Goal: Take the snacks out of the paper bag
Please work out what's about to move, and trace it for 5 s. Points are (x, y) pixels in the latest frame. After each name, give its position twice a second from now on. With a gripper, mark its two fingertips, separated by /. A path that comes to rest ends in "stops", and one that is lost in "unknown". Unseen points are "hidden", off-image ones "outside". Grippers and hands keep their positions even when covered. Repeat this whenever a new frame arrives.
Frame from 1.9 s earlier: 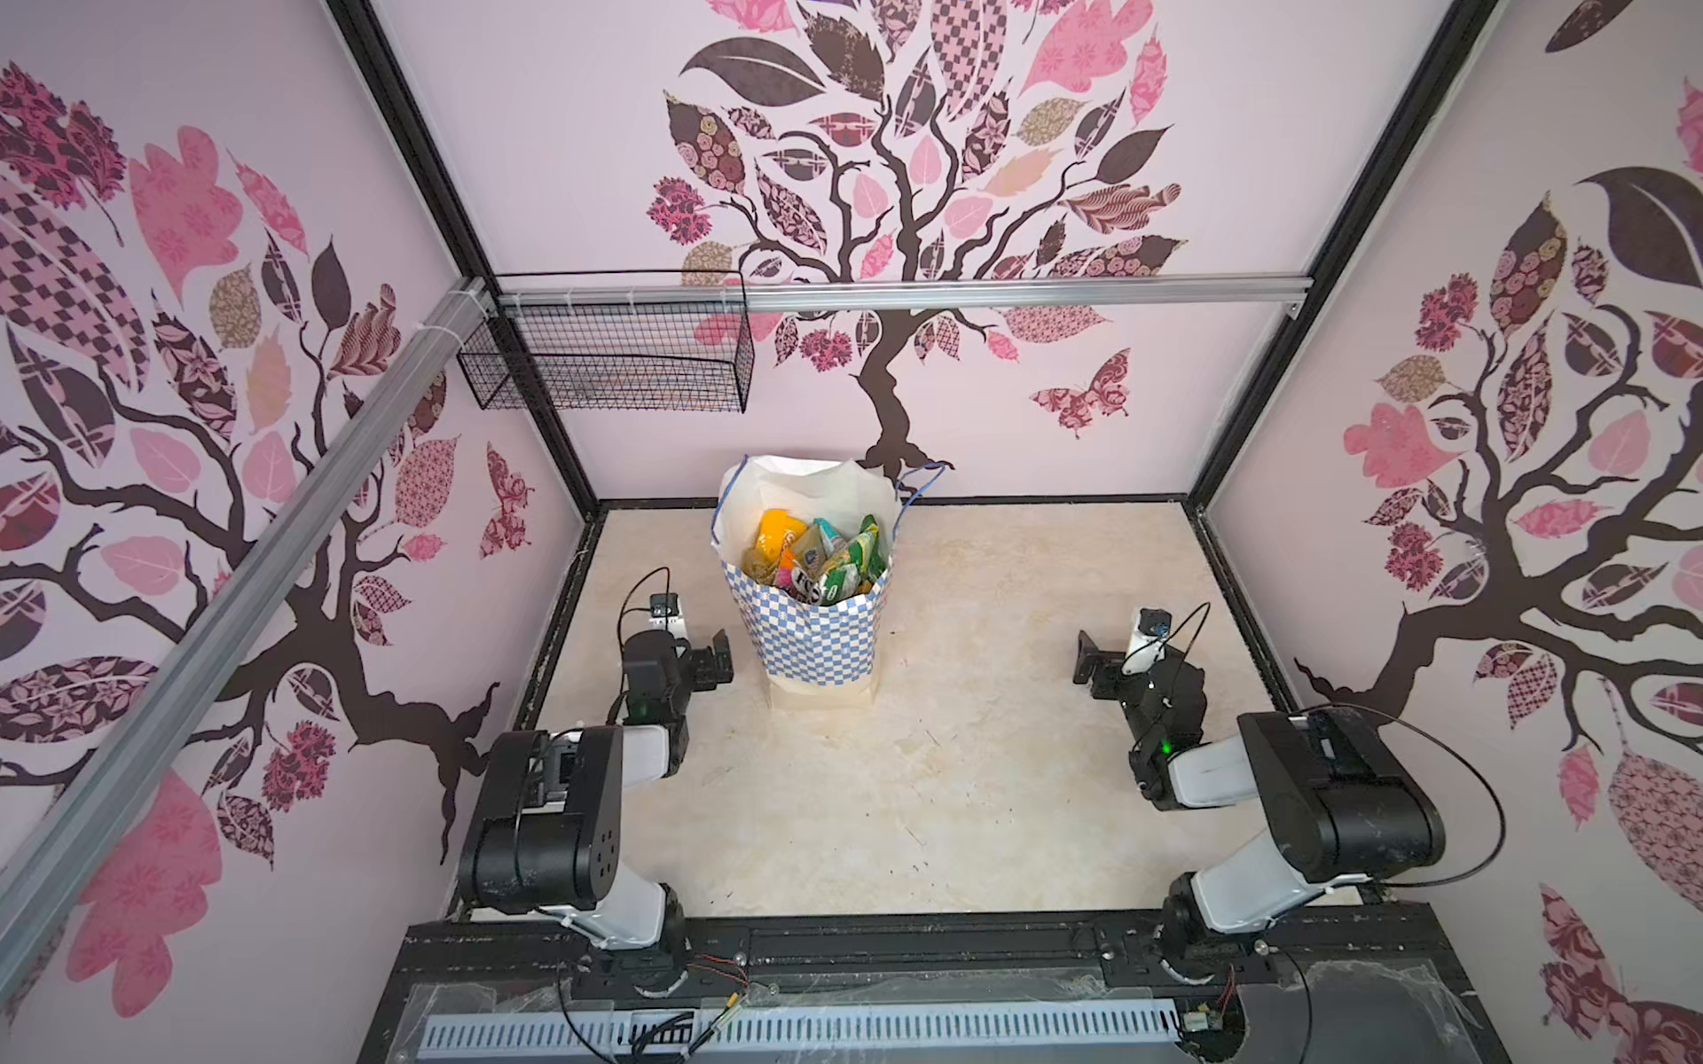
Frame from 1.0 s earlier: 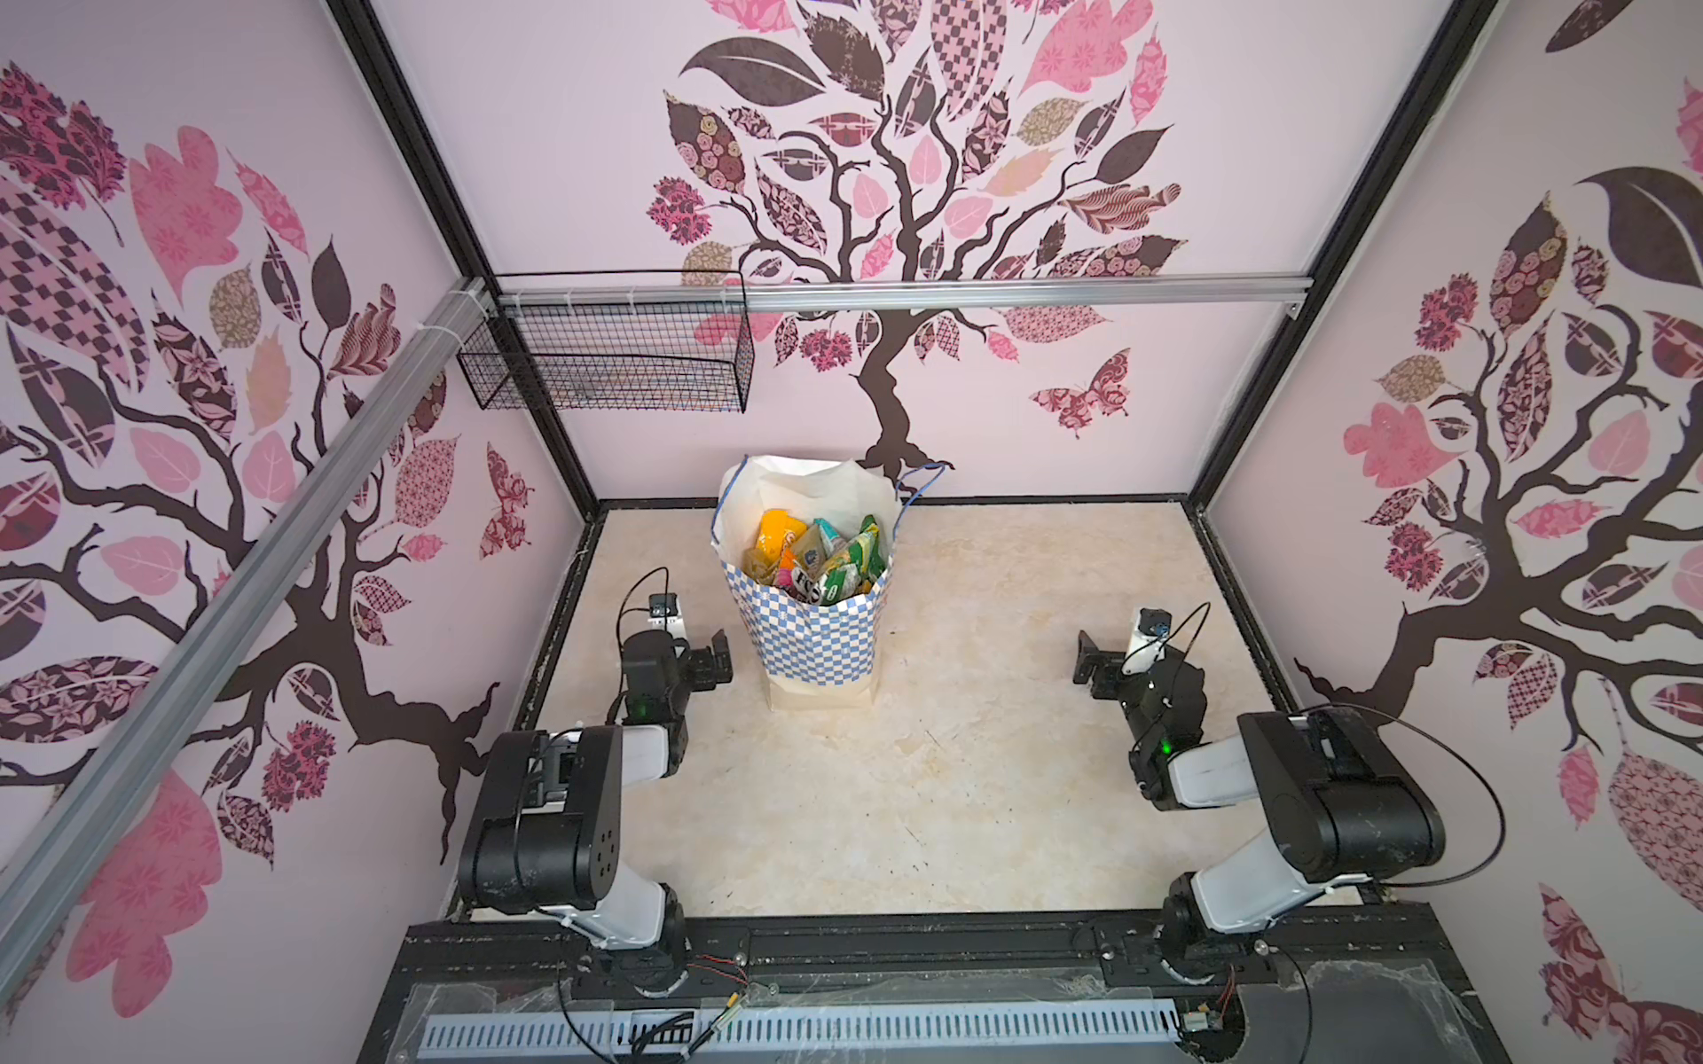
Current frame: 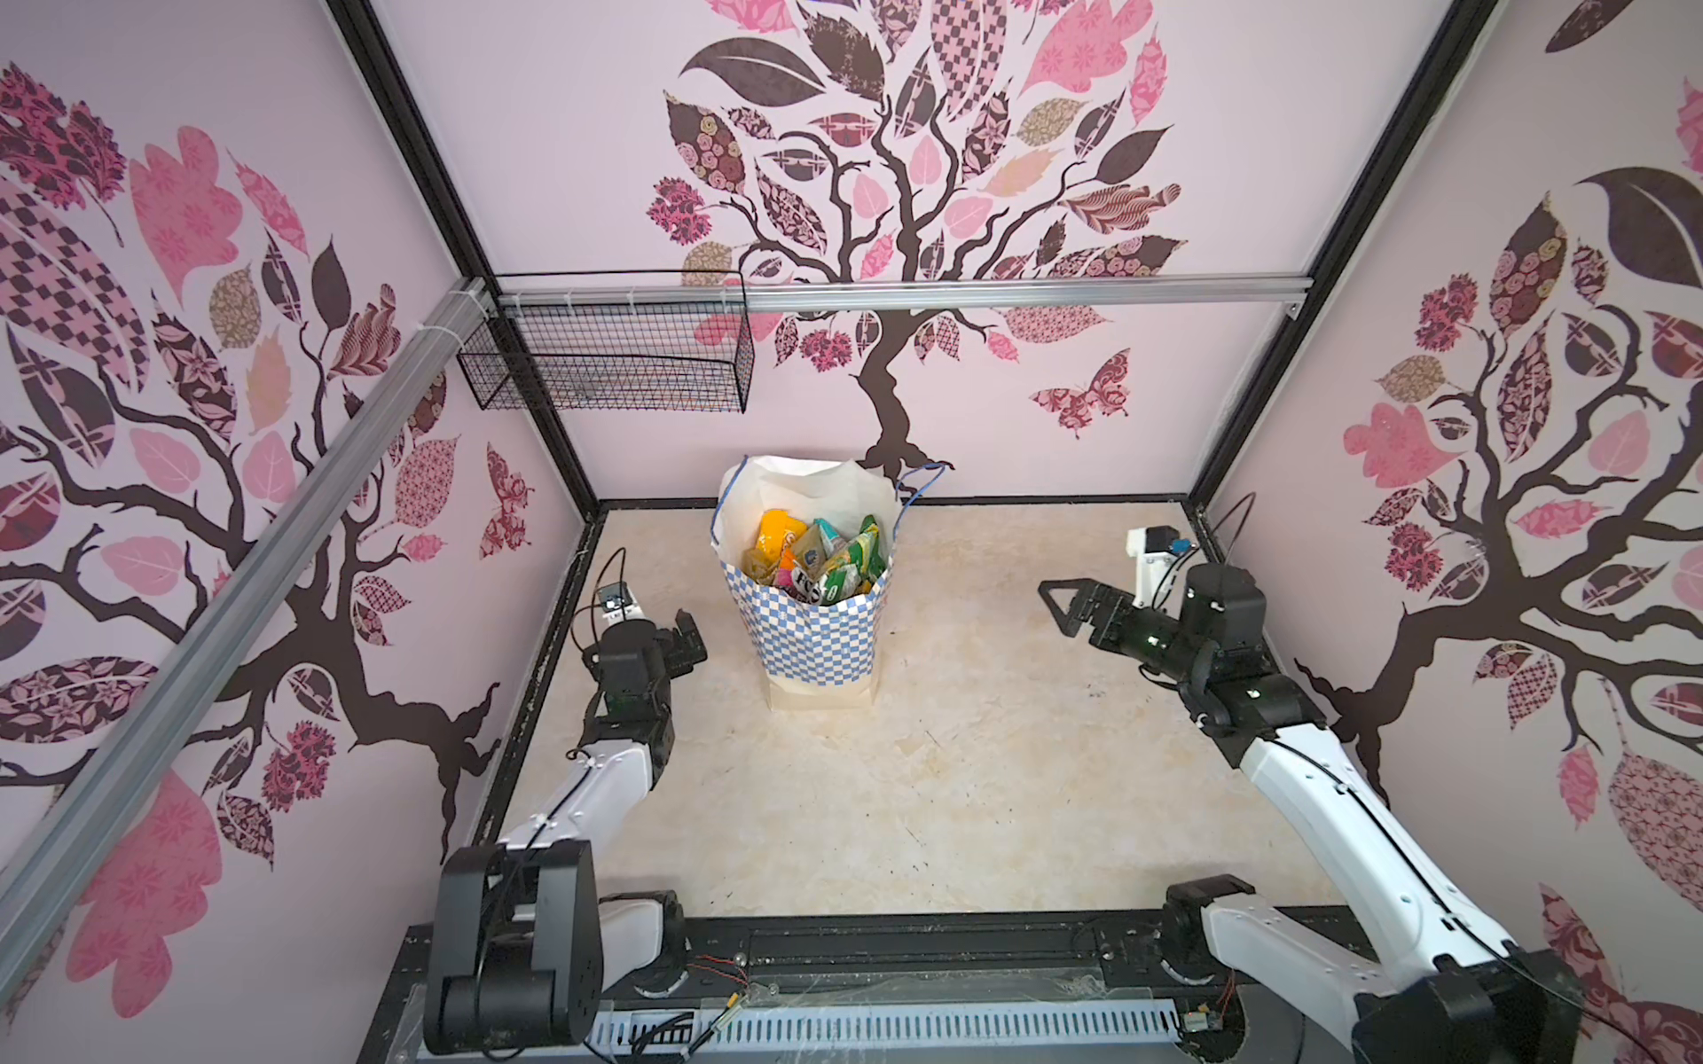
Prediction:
robot's left gripper: (618, 635)/(683, 613) (620, 534)/(670, 493) (783, 469)/(837, 451) (799, 532)/(850, 526) (807, 559)/(845, 557) (826, 553)/(828, 553) (818, 501)/(820, 501) (797, 514)/(848, 516) (814, 564)/(854, 568) (831, 568)/(834, 569) (823, 555)/(827, 555)
robot's right gripper: (1038, 587)/(1082, 601) (956, 630)/(992, 622) (954, 648)/(993, 640) (951, 654)/(992, 647) (948, 656)/(989, 649) (947, 656)/(988, 649) (946, 645)/(988, 639) stops

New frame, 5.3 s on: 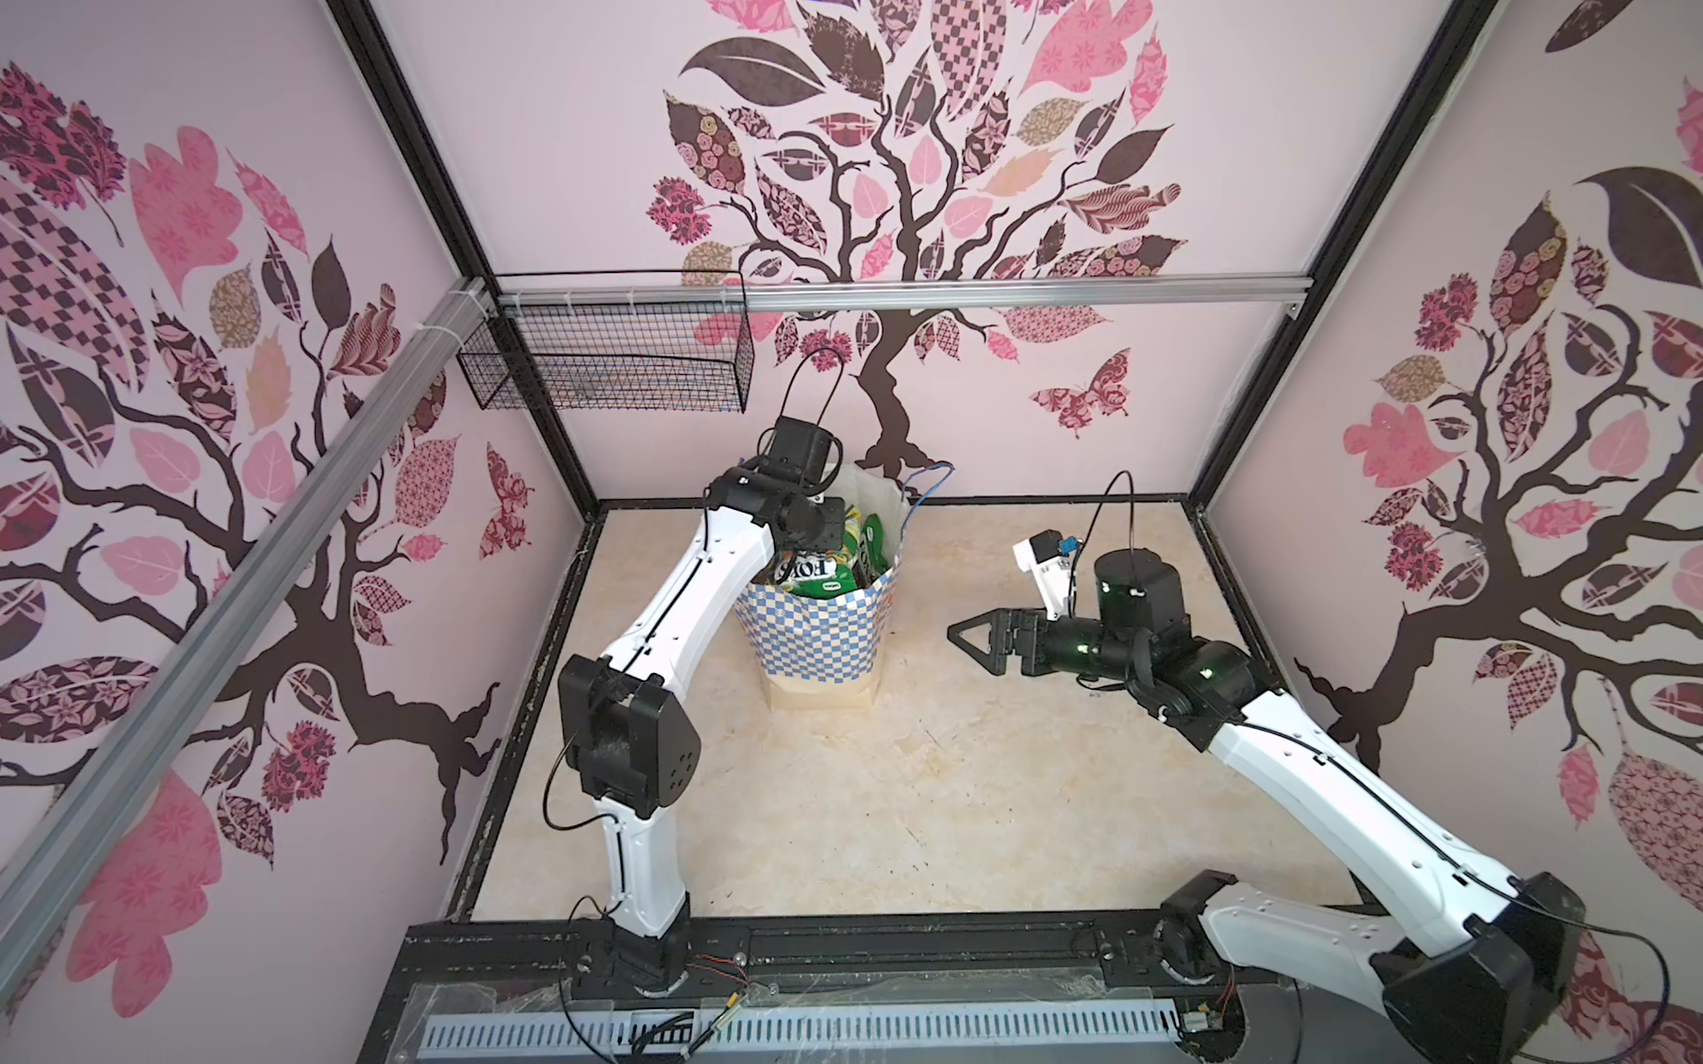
green Fox's candy packet: (820, 564) (812, 543) (866, 636) (899, 732) (904, 792) stops
robot's left gripper: (816, 528)/(820, 529) (816, 498)/(819, 499) (869, 497)/(874, 498) (900, 709)/(904, 710) (903, 752)/(907, 753) (900, 720)/(932, 727) (806, 625)/(865, 639) (702, 622)/(780, 645) (722, 637)/(794, 670) stops
robot's right gripper: (948, 633)/(989, 630) (948, 629)/(990, 626) (983, 608)/(1030, 607) (1025, 603)/(1074, 605) (1007, 611)/(1055, 614) (1006, 624)/(1055, 625) (945, 495)/(997, 483) (777, 452)/(828, 433) (766, 553)/(814, 536) (772, 597)/(821, 577) (776, 612)/(807, 595)

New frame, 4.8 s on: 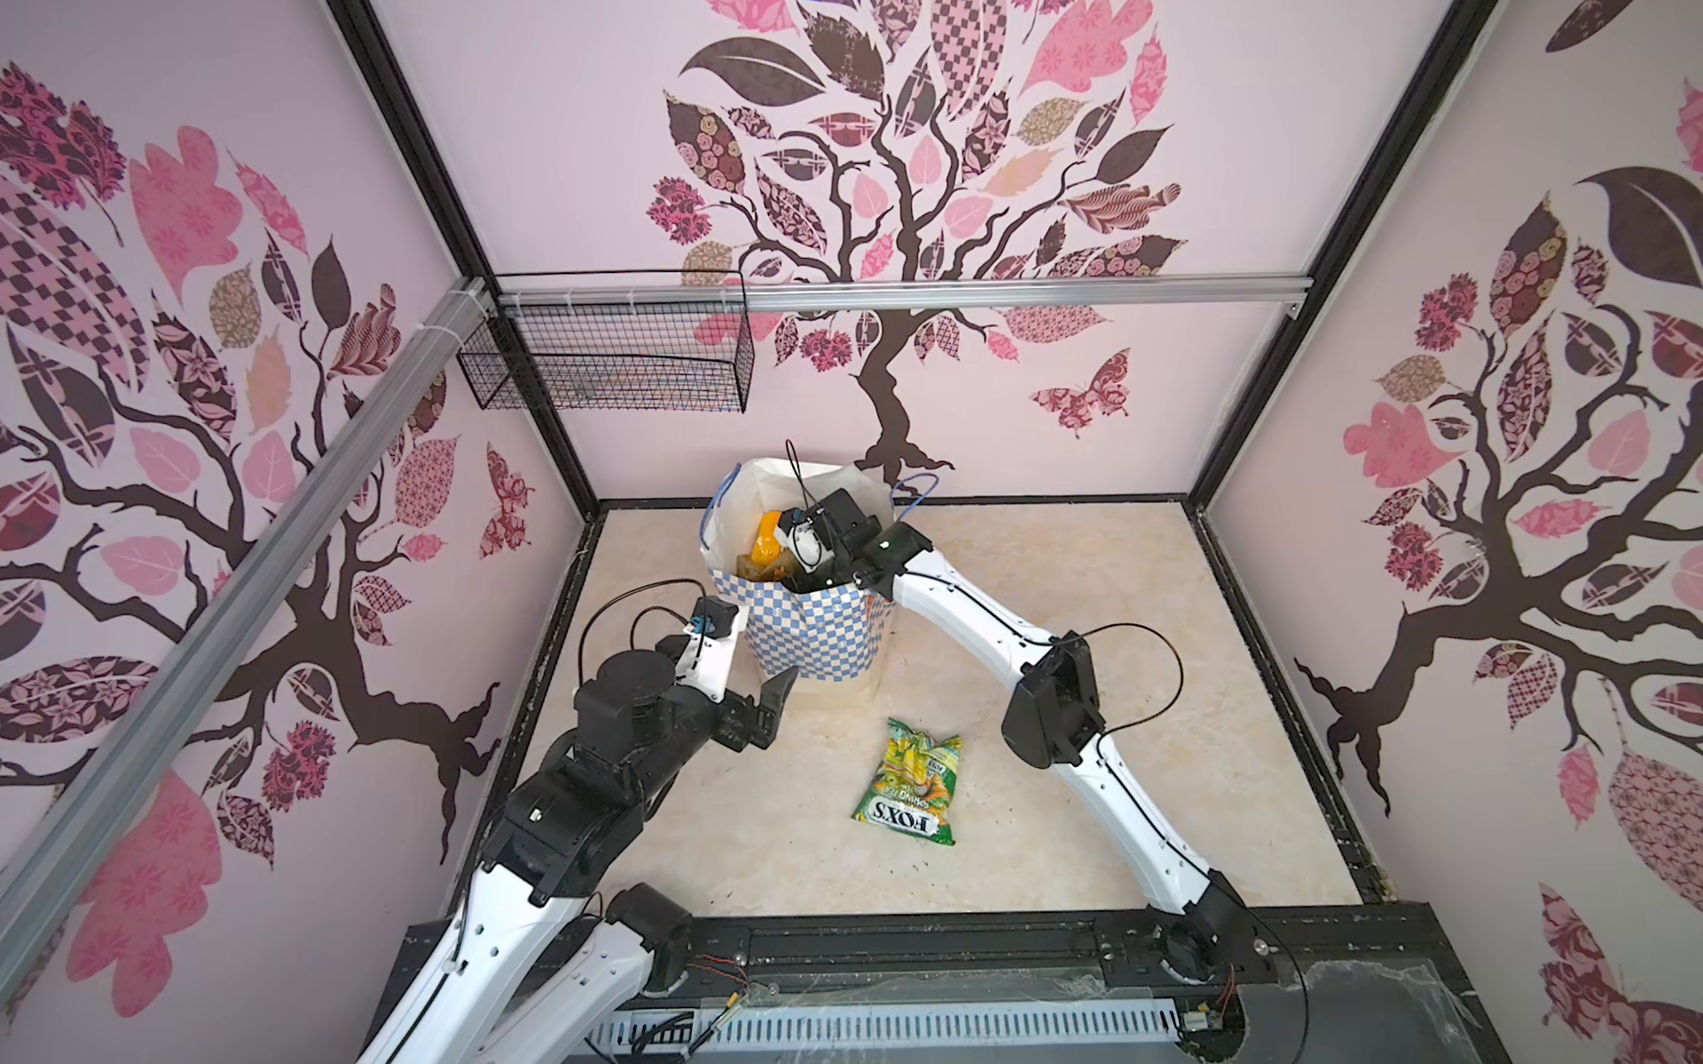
orange and pink candy packet: hidden hidden (786, 564) (780, 555) (790, 540) (825, 545) (884, 598) (943, 652) (950, 675) (944, 691) (945, 692)
robot's left gripper: (731, 638)/(799, 672) (729, 637)/(797, 671) (726, 637)/(795, 670) (726, 638)/(794, 670) (726, 638)/(795, 670) (741, 641)/(807, 679) (795, 659)/(845, 719) (831, 686)/(872, 739) (824, 685)/(869, 737) (809, 672)/(860, 722) (776, 647)/(839, 685)
robot's right gripper: (767, 615)/(813, 592) (792, 601)/(796, 599) (790, 587)/(795, 585) (781, 522)/(787, 519) (789, 515)/(795, 512) (843, 453)/(850, 449) (959, 556)/(966, 553) (967, 626)/(973, 624) (946, 657)/(959, 655) (929, 650)/(978, 643) (954, 602)/(1012, 588)

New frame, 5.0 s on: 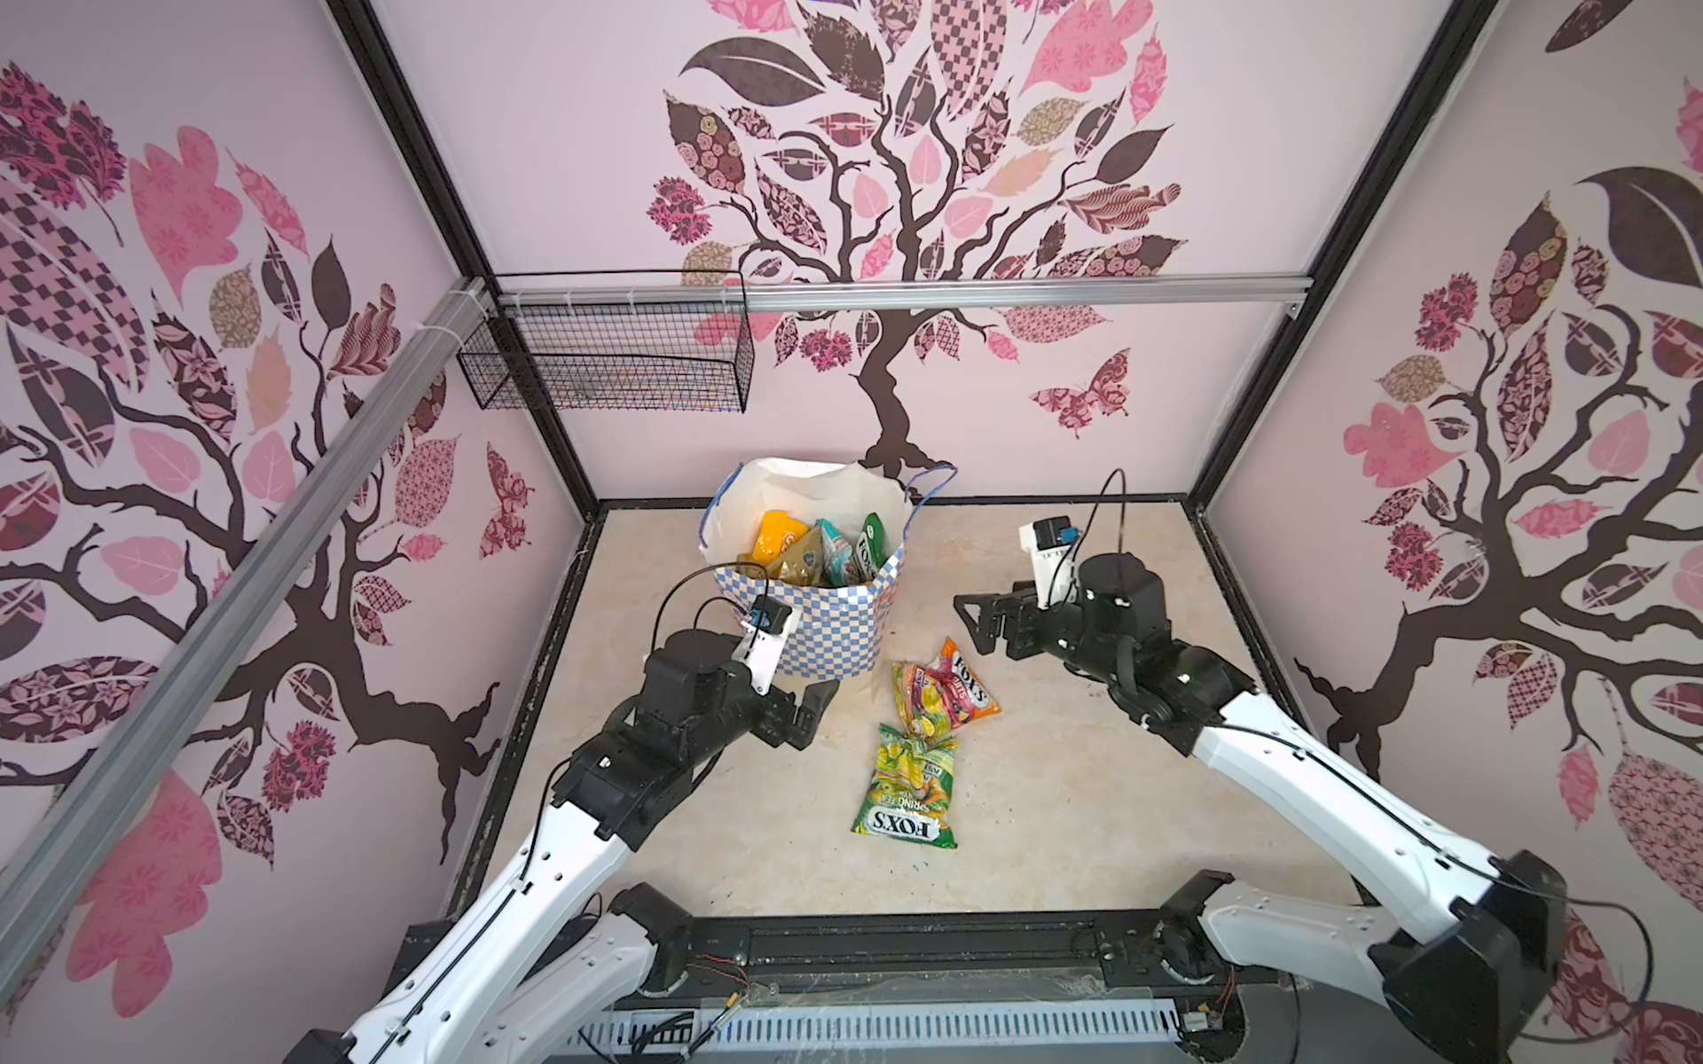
teal candy packet: (835, 553) (835, 553) (835, 553) (835, 553) (835, 559) hidden hidden hidden (825, 548) (823, 529) (817, 513)
robot's left gripper: (776, 647)/(839, 685) (770, 538)/(845, 543) (788, 472)/(859, 476) (787, 514)/(849, 523) (793, 544)/(853, 554) (804, 581)/(860, 590) (831, 590)/(833, 590) (827, 575)/(828, 575) (819, 546)/(821, 546) (813, 503)/(815, 503) (809, 492)/(811, 492)
robot's right gripper: (954, 602)/(1012, 588) (960, 621)/(1009, 601) (972, 640)/(1016, 612) stops

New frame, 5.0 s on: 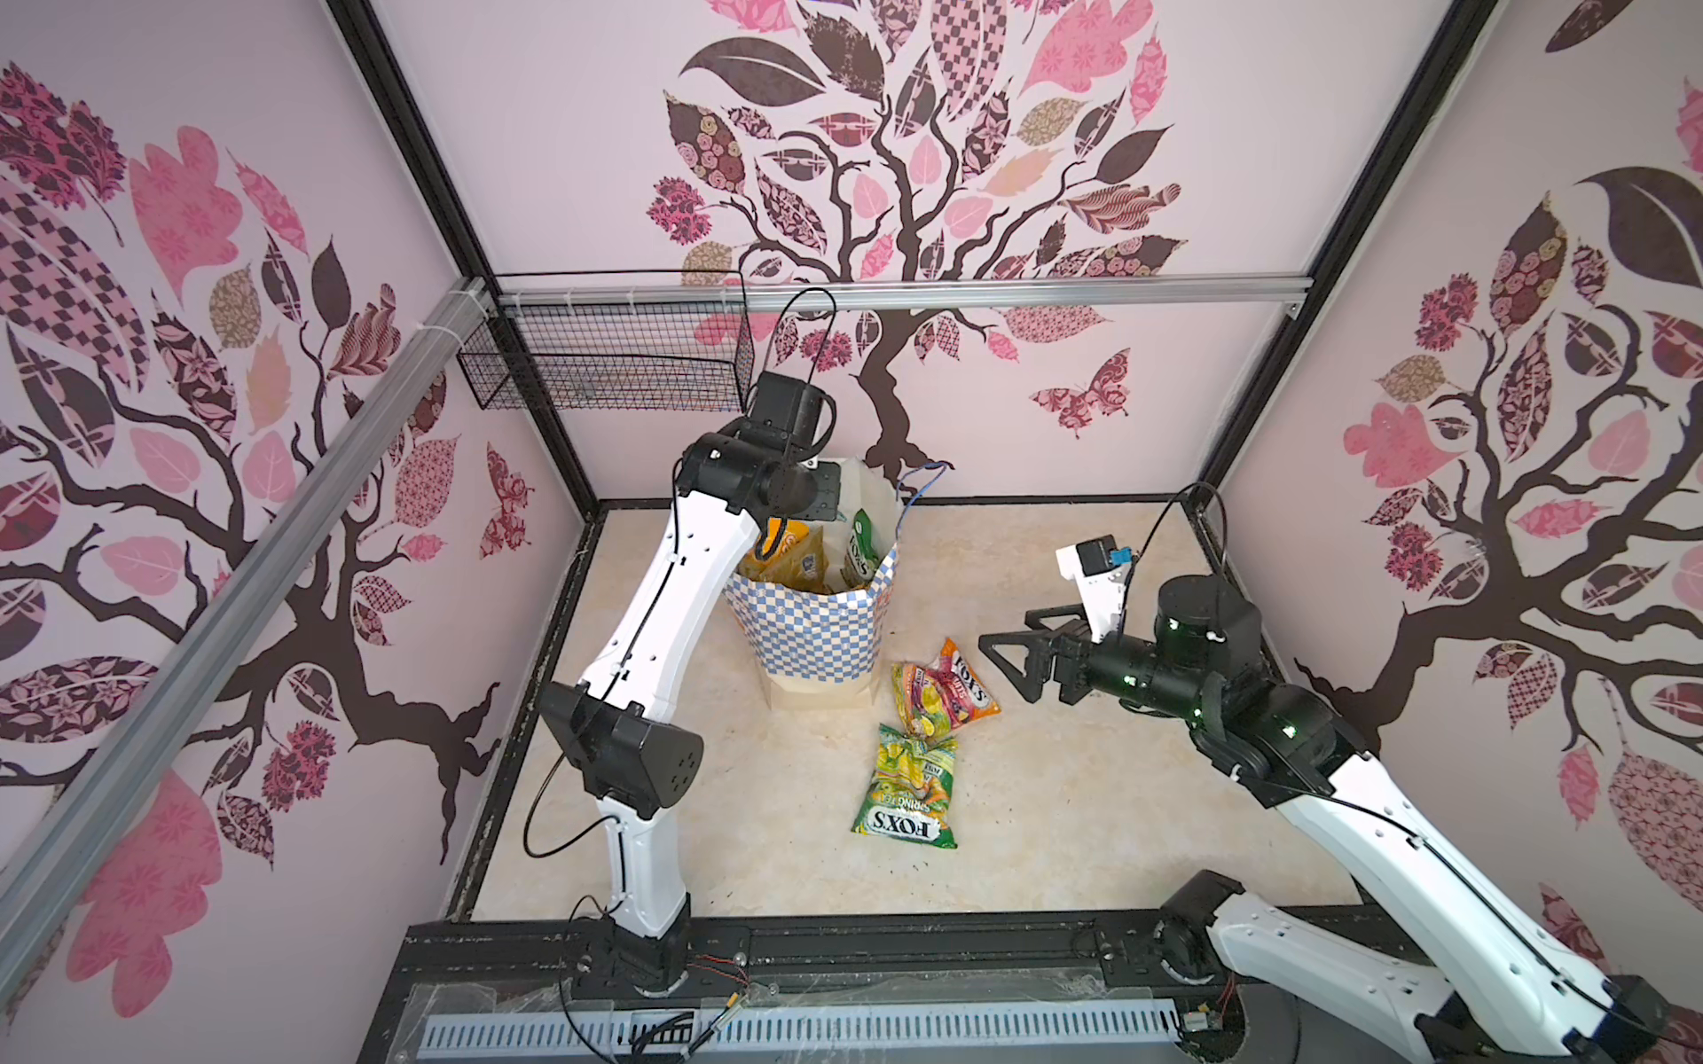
teal candy packet: (817, 513) (817, 497) (756, 638) (792, 699) (805, 730) (804, 739) (782, 763) stops
robot's left gripper: (809, 492)/(811, 492) (801, 474)/(804, 475) (782, 613)/(784, 613) (804, 703)/(806, 703) (815, 723)/(816, 722) (823, 745)/(835, 740) (769, 745)/(821, 725) (740, 692)/(803, 676) (769, 548)/(838, 551) (794, 476)/(853, 483) (787, 509)/(838, 516)

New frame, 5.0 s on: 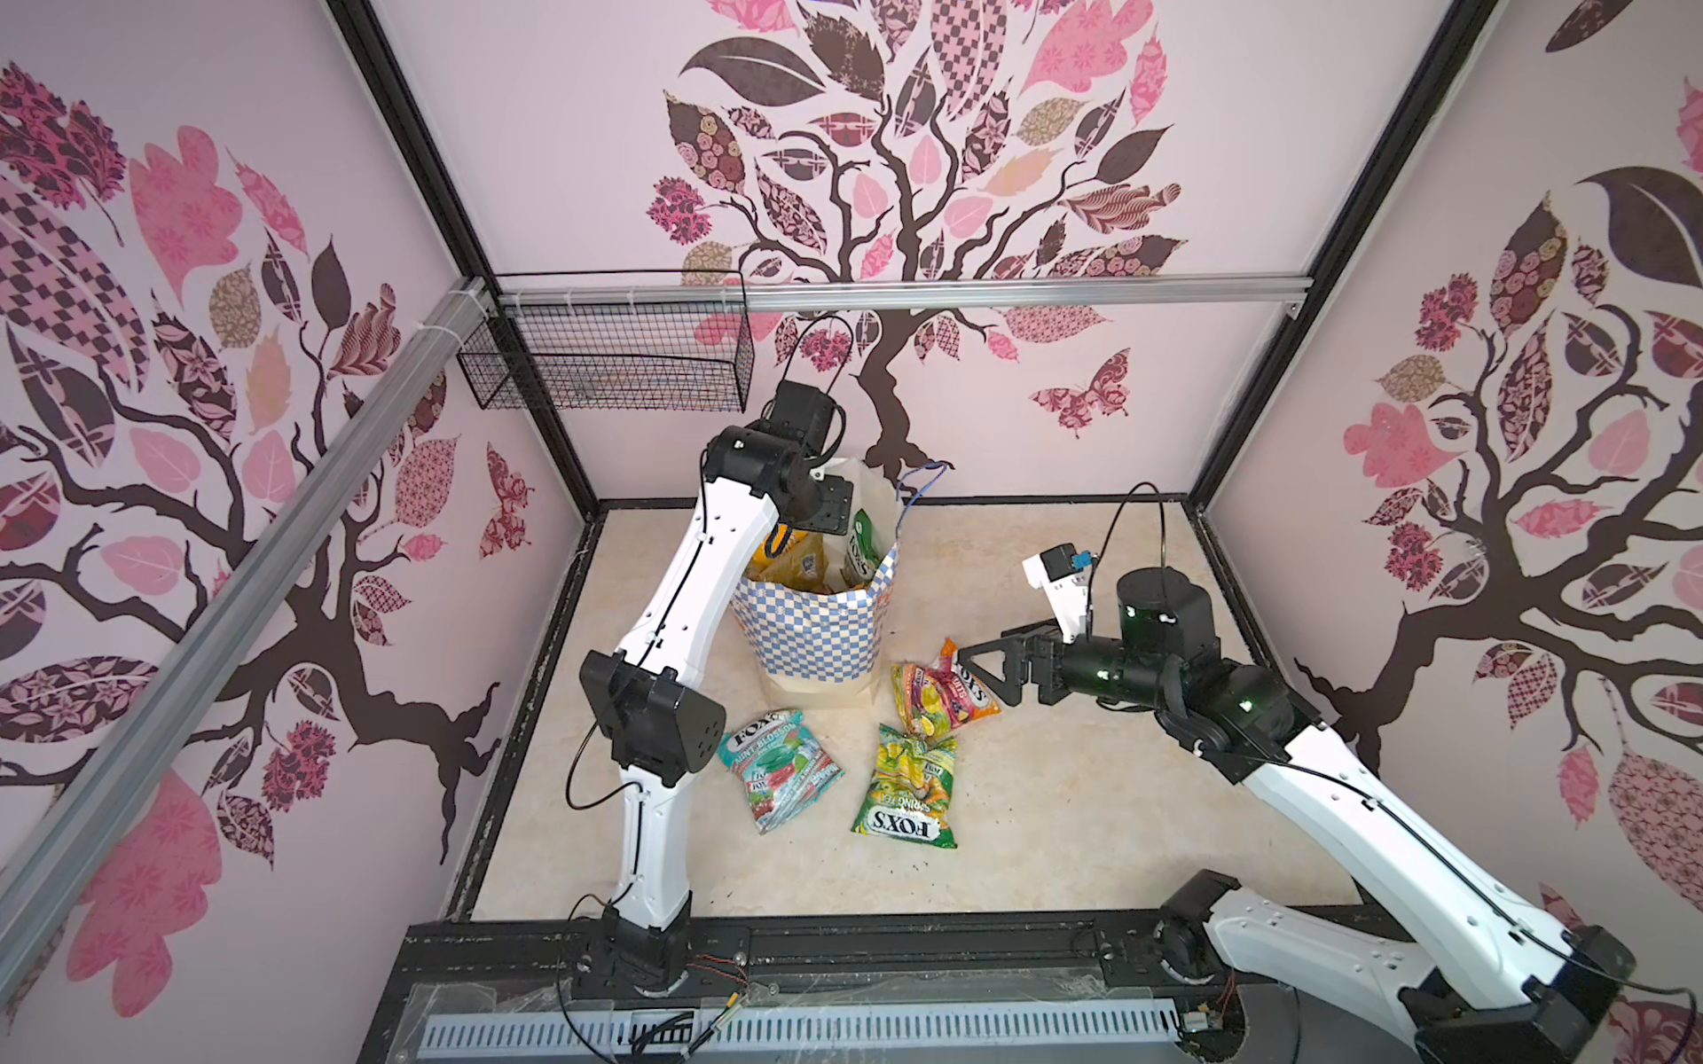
robot's left gripper: (787, 509)/(838, 516) (797, 566)/(844, 573) (795, 585)/(842, 594) (813, 595)/(830, 598) (820, 593)/(821, 593) (813, 549)/(815, 549) (781, 537)/(842, 545) (782, 567)/(841, 579) (797, 578)/(831, 585) (813, 587)/(814, 587) (812, 575)/(813, 575)

